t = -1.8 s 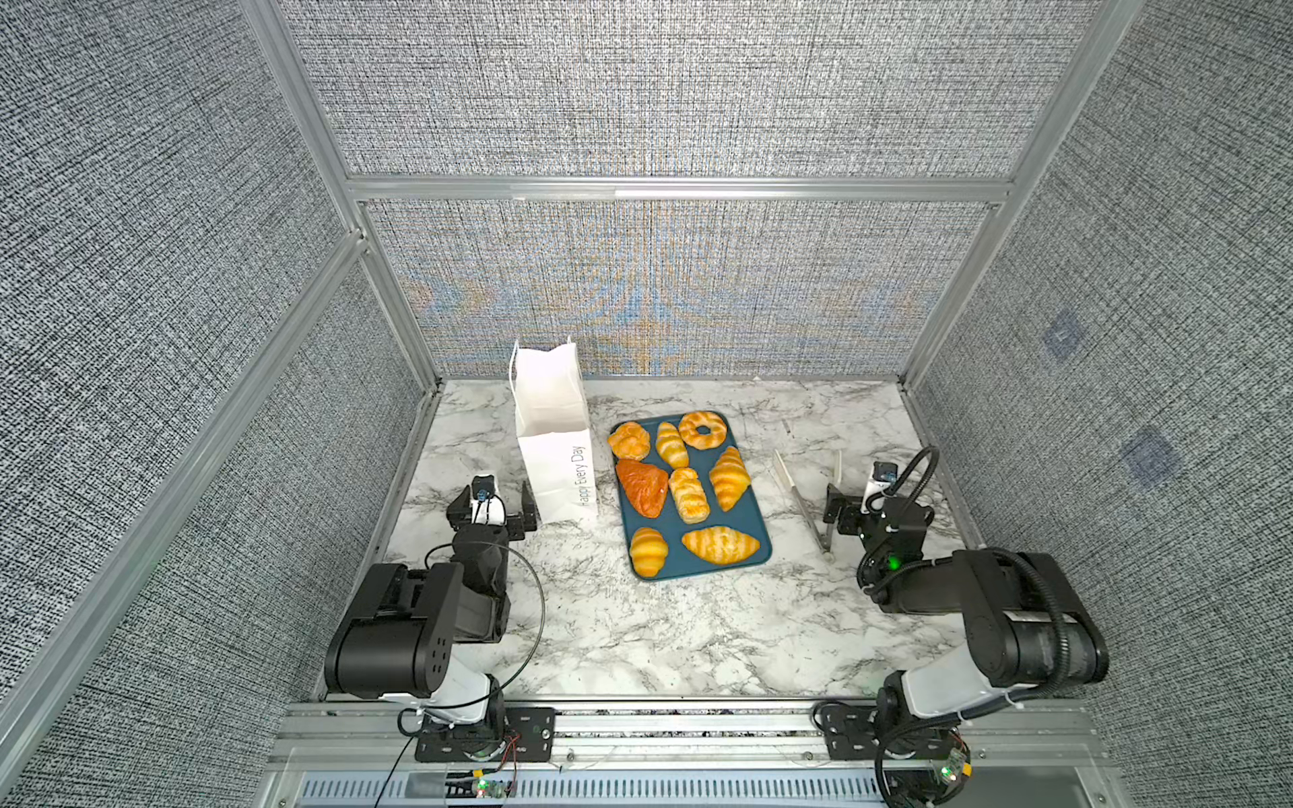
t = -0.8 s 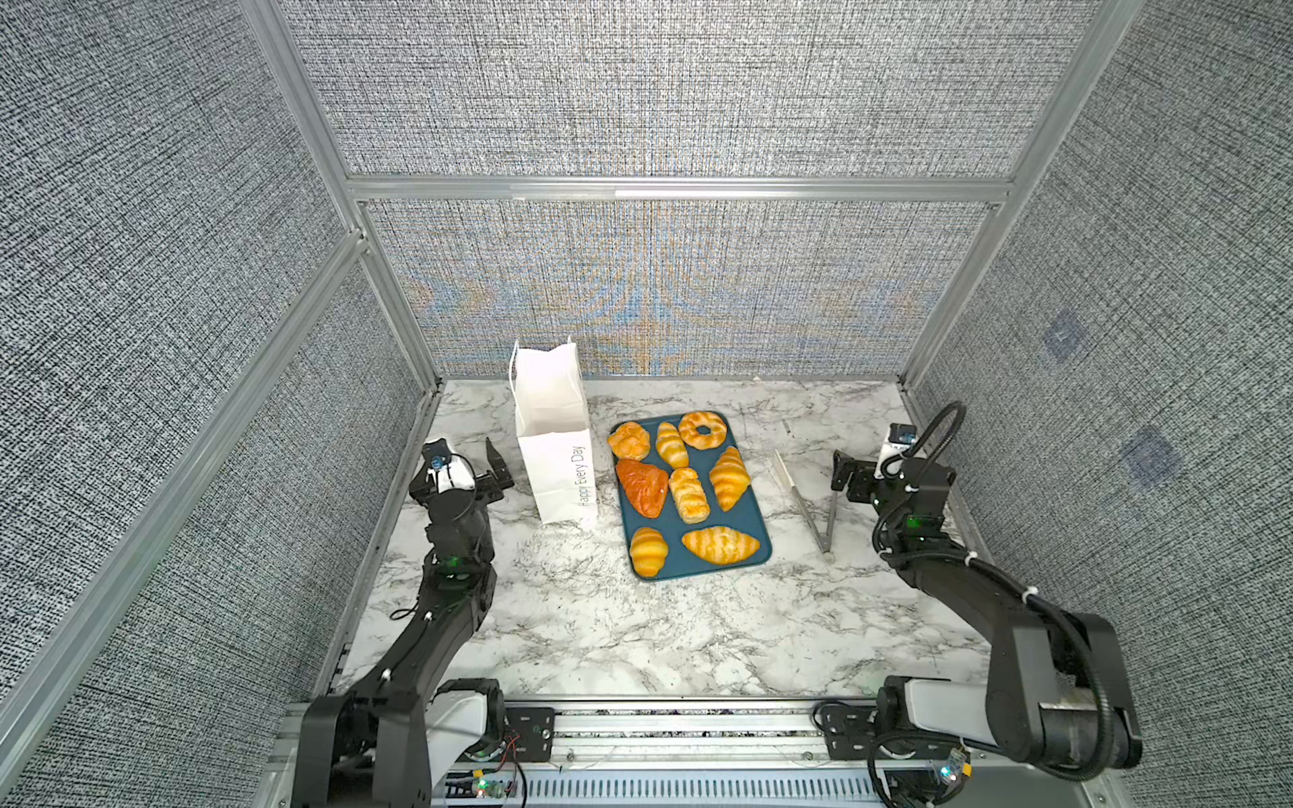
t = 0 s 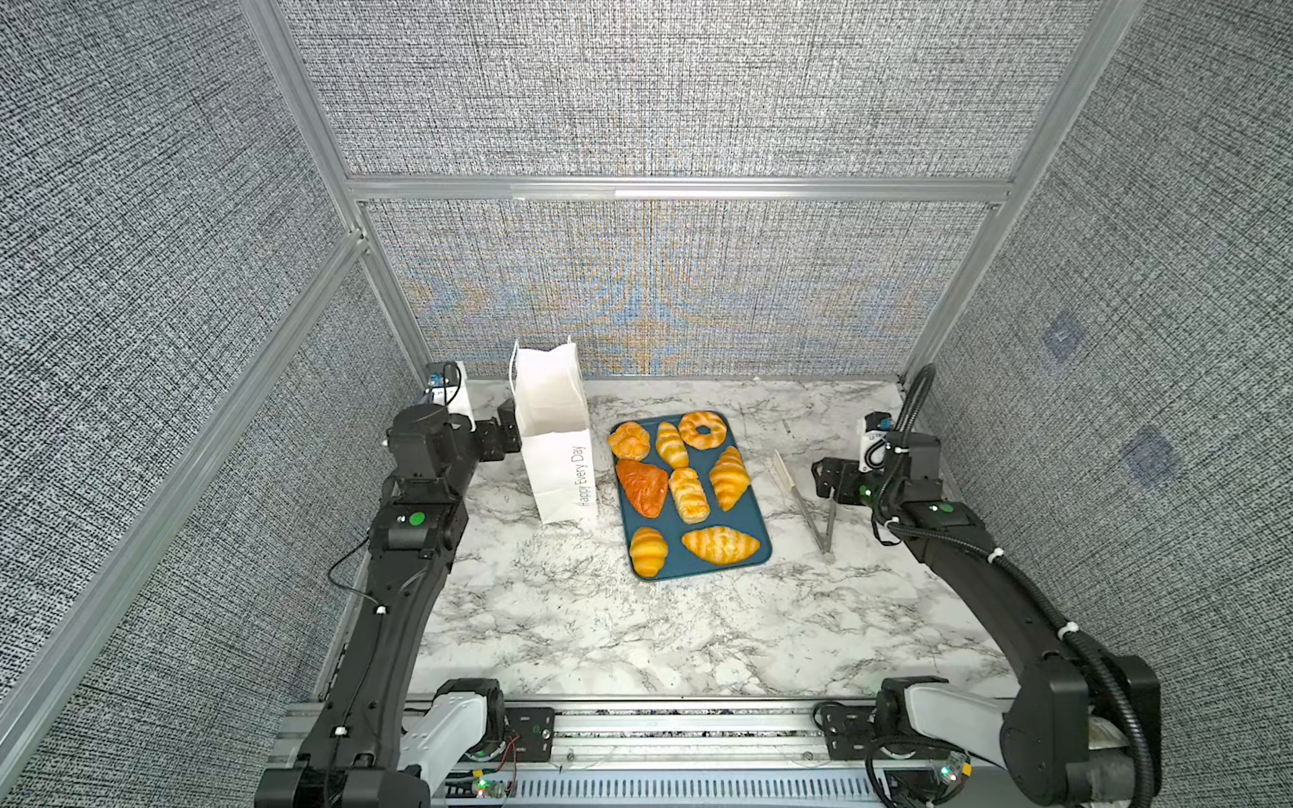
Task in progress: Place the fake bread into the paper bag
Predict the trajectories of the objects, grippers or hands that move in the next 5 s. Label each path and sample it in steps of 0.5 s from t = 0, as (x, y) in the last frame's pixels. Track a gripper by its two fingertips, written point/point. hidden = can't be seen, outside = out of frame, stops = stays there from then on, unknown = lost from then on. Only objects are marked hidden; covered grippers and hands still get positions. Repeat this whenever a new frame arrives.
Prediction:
metal tongs with white tips: (814, 497) (814, 497) (814, 497) (813, 497) (813, 497) (812, 497) (812, 497) (812, 497) (812, 497) (814, 497) (812, 461)
left gripper: (450, 404)/(511, 398) (468, 404)/(522, 401) (474, 399)/(518, 396) (481, 396)/(516, 392) (488, 395)/(516, 391) (487, 395)/(511, 391) (480, 397)/(507, 393) (469, 405)/(515, 401) (471, 428)/(529, 422) (487, 432)/(546, 424) (570, 434)/(622, 430)
right gripper: (814, 463)/(867, 461) (811, 478)/(859, 474) (813, 482)/(859, 480) (818, 486)/(856, 484) (822, 489)/(854, 487) (824, 492)/(852, 490) (824, 494)/(850, 492) (823, 498)/(845, 496) (820, 503)/(843, 501) (822, 503)/(840, 501) (824, 473)/(838, 469)

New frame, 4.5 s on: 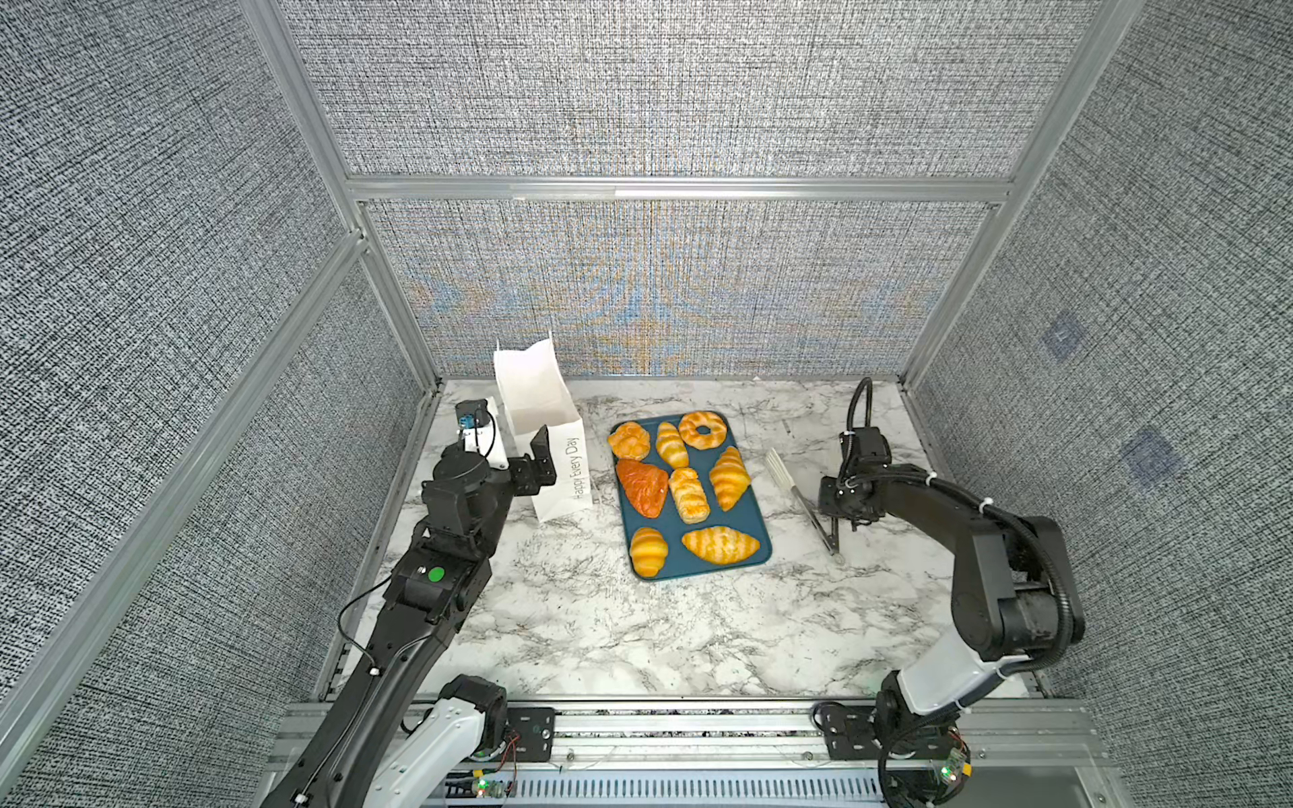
metal tongs with white tips: (814, 497) (812, 461) (778, 444) (762, 432) (752, 429) (746, 425) (746, 424) (742, 419) (743, 409) (749, 407) (754, 411)
left gripper: (487, 432)/(546, 424) (570, 434)/(622, 430) (687, 434)/(725, 444) (721, 416)/(739, 436) (735, 418)/(751, 433) (741, 420)/(754, 429) (743, 419)/(752, 425) (745, 415)/(752, 419) (746, 404)/(754, 408) (749, 399)/(755, 403) (756, 404)/(763, 408)
right gripper: (822, 503)/(840, 501) (824, 473)/(838, 469) (786, 463)/(800, 459) (766, 448)/(778, 444) (757, 445)/(768, 441) (754, 441)/(763, 437) (752, 440)/(760, 436) (752, 436)/(761, 441) (759, 433)/(769, 437) (759, 444)/(773, 436) (740, 434)/(758, 423)

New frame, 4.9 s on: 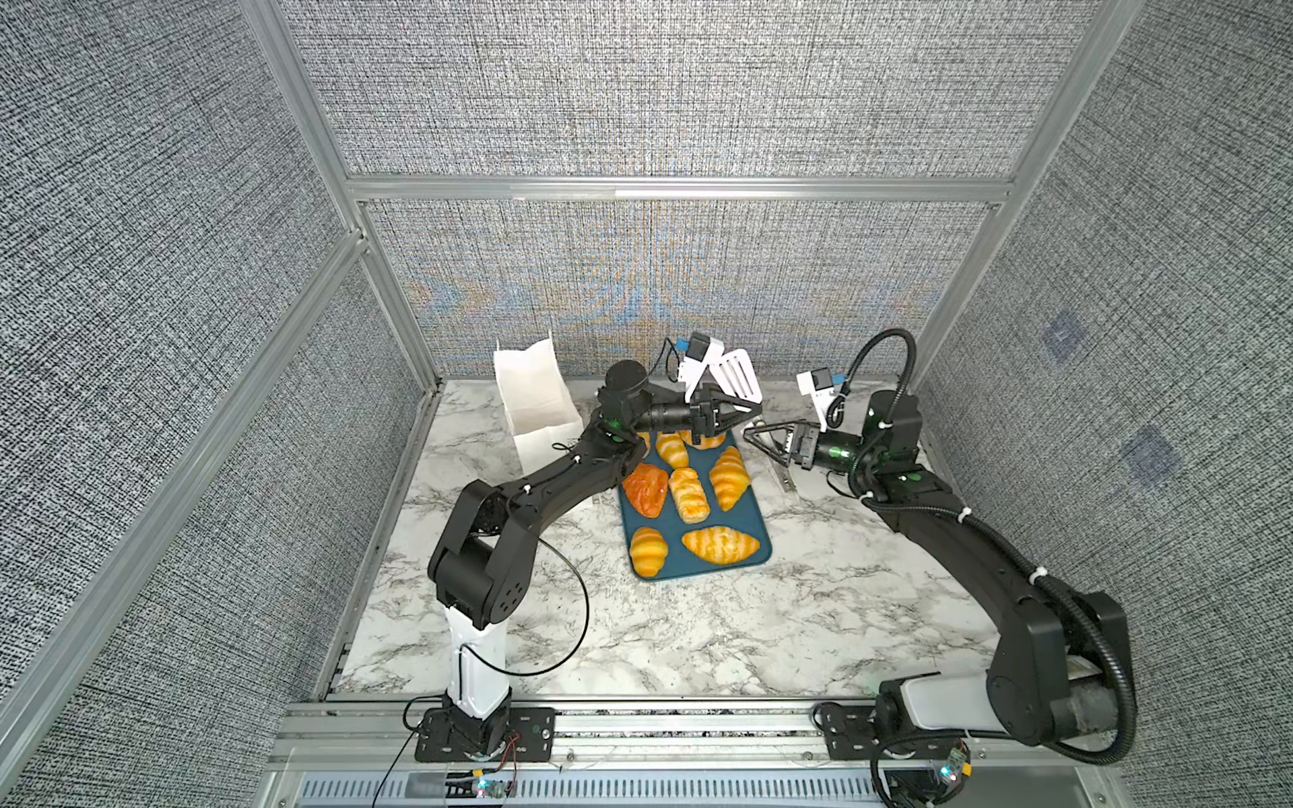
metal tongs with white tips: (754, 410) (758, 414) (759, 416) (777, 424) (806, 436) (805, 474) (787, 504) (780, 531) (779, 545) (774, 550) (768, 553)
left gripper: (756, 404)/(762, 408) (760, 406)/(766, 410) (760, 407)/(767, 414) (748, 404)/(759, 416) (729, 398)/(746, 416) (711, 423)/(726, 433) (694, 426)/(713, 434) (659, 421)/(692, 424) (607, 421)/(651, 421) (571, 428)/(618, 427) (551, 438)/(601, 436)
right gripper: (741, 434)/(760, 424) (733, 432)/(750, 420) (735, 435)/(751, 423) (751, 443)/(768, 432) (778, 454)/(794, 444) (784, 488)/(805, 476) (778, 518)/(798, 501) (779, 548)/(794, 528) (779, 563)/(792, 542) (774, 568)/(785, 546) (766, 570)/(776, 549)

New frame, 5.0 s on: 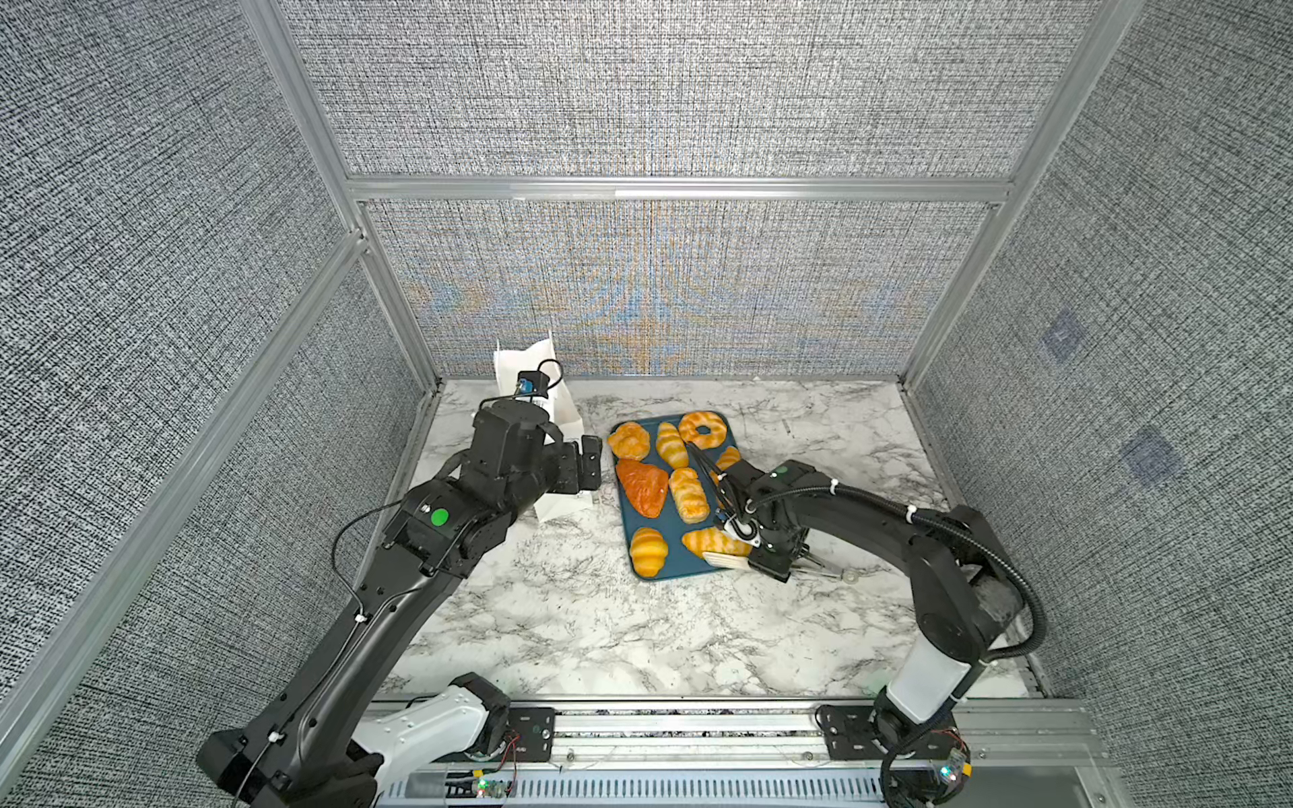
metal tongs with white tips: (768, 553) (768, 555) (767, 554) (761, 536) (754, 517) (731, 486) (689, 449) (635, 420) (607, 414) (595, 419) (589, 420)
long striped bread roll: (719, 543) (719, 542) (719, 540) (710, 515) (702, 491) (684, 454) (643, 412) (594, 373) (566, 364) (554, 370) (550, 370)
left gripper: (550, 438)/(600, 436) (536, 441)/(588, 439) (523, 444)/(575, 442) (513, 436)/(566, 433) (504, 429)/(557, 425) (488, 422)/(540, 416) (468, 423)/(521, 419) (461, 433)/(514, 429) stops
right gripper: (766, 570)/(776, 549) (766, 567)/(774, 552) (765, 562)/(771, 552) (759, 544)/(766, 534) (754, 525)/(761, 515) (737, 497)/(745, 487) (697, 465)/(705, 455) (632, 442)/(644, 432) (598, 437)/(612, 428) (585, 441)/(599, 433) (578, 442)/(592, 433)

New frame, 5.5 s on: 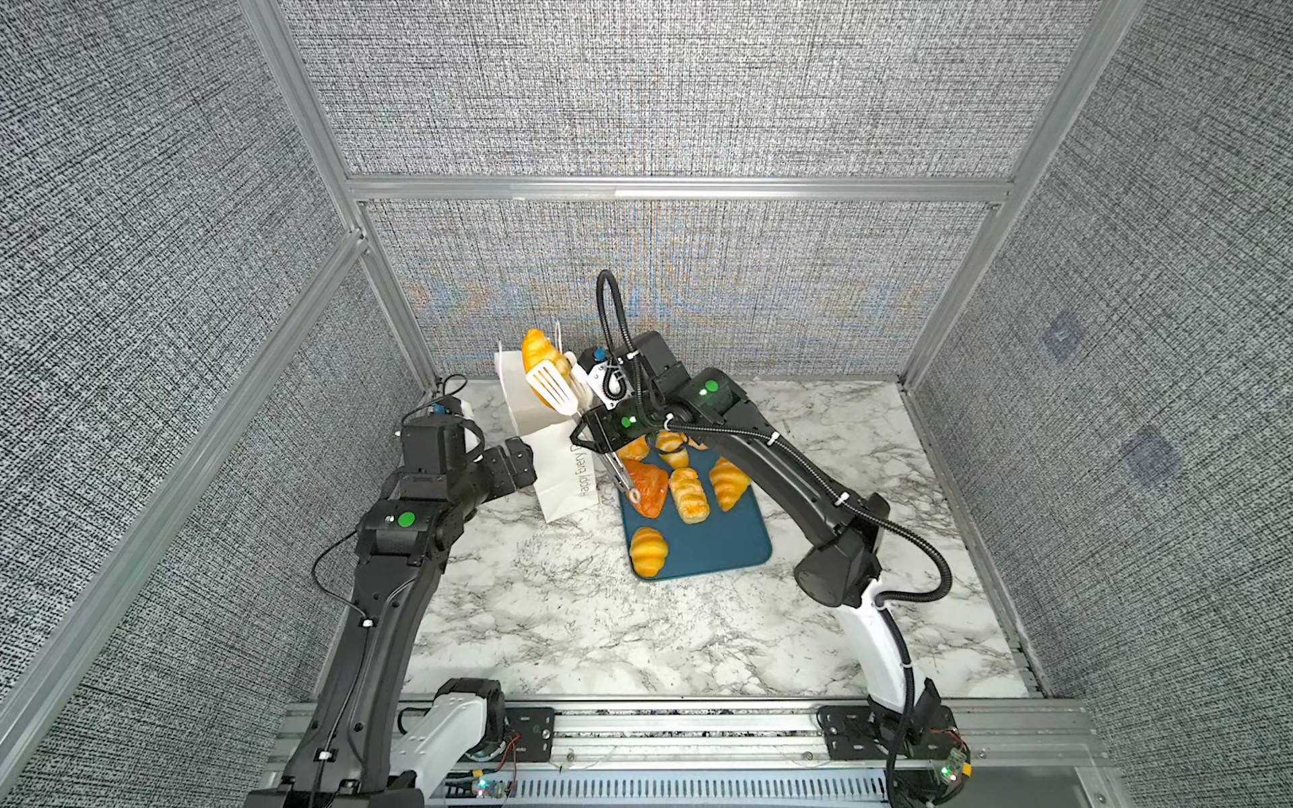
metal tongs with white tips: (586, 420) (590, 422) (597, 425) (612, 428) (626, 431) (663, 441) (715, 457) (766, 472) (763, 467) (759, 459) (758, 455)
left gripper: (473, 440)/(523, 438) (473, 440)/(523, 438) (474, 441)/(525, 439) (482, 442)/(531, 441) (490, 444)/(537, 443) (547, 445)/(587, 447) (636, 446)/(665, 452) (725, 446)/(744, 456) (744, 445)/(760, 455) (751, 440)/(766, 450) (755, 438)/(767, 446)
right gripper: (572, 440)/(586, 432) (574, 441)/(591, 429) (579, 443)/(600, 427) (596, 449)/(617, 431) (613, 454)/(635, 435) (649, 464)/(670, 446) (697, 477)/(715, 462) (744, 490)/(761, 478) (746, 485)/(760, 474) (741, 477)/(756, 467) (738, 473)/(752, 463)

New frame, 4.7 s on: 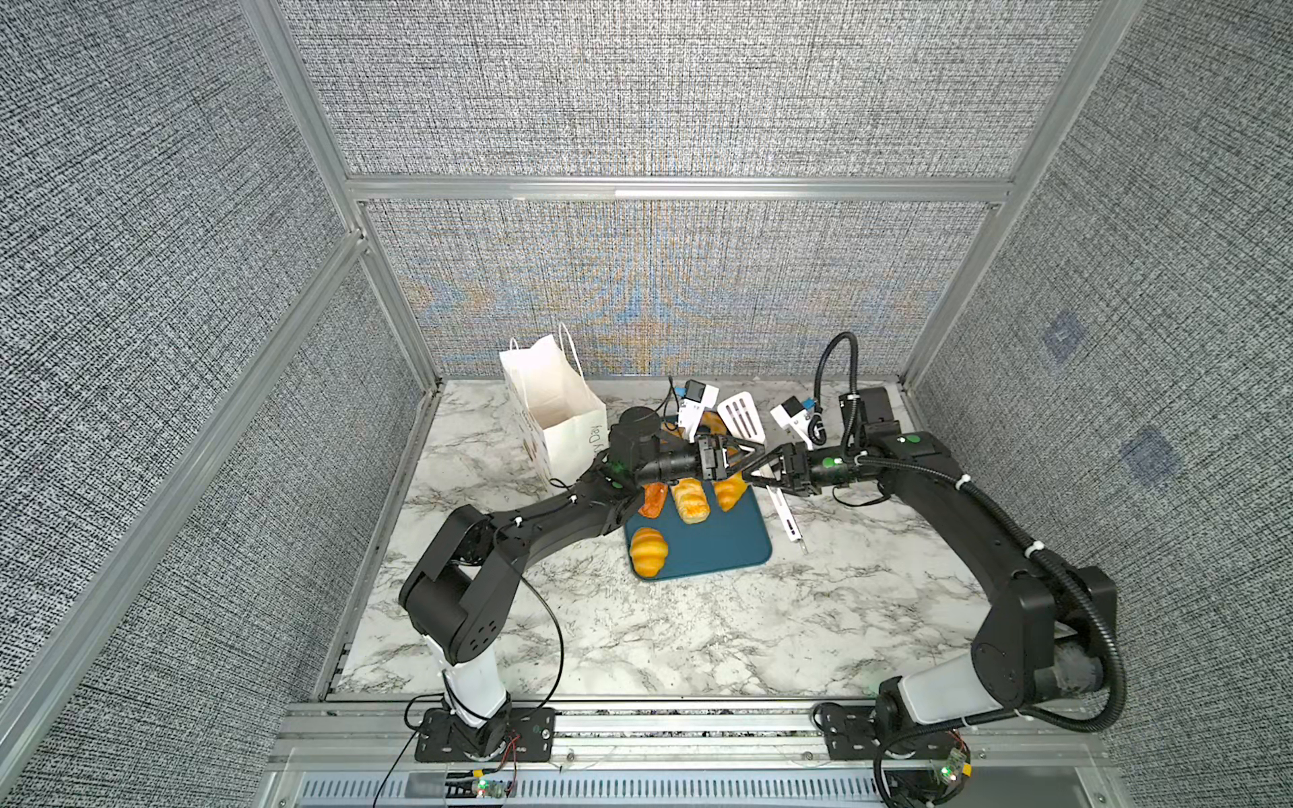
metal tongs with white tips: (758, 457) (758, 454) (758, 452) (759, 451) (762, 448) (764, 440) (764, 436) (765, 434) (766, 432) (776, 424) (776, 424)
left gripper: (754, 438)/(768, 448) (756, 438)/(766, 444) (758, 436)/(764, 442) (759, 435)/(766, 441) (764, 432)/(772, 438) (764, 420)/(772, 426) (766, 416)/(774, 422) (767, 414)/(775, 420) (768, 412)/(776, 418) stops
right gripper: (739, 475)/(754, 465) (737, 473)/(752, 463) (737, 473)/(752, 461) (739, 472)/(754, 457) (743, 471)/(760, 454) (752, 467)/(766, 450) (752, 459)/(766, 444) (754, 457)/(768, 442) stops

